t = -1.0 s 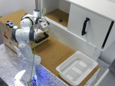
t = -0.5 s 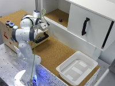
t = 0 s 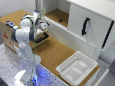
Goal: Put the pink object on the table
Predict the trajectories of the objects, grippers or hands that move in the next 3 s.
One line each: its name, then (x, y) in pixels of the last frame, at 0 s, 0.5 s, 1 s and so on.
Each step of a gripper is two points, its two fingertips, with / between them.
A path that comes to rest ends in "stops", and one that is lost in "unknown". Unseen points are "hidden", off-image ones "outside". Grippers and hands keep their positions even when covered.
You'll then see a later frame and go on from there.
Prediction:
pink block: (35, 33) (34, 32) (36, 30) (41, 29) (49, 33) (55, 40) (58, 45)
gripper: (36, 31)/(34, 32) (35, 29)/(33, 30) (36, 27)/(34, 28) (41, 26)/(39, 26) (50, 30)/(47, 30) (57, 37)/(55, 37) (62, 45)/(59, 44)

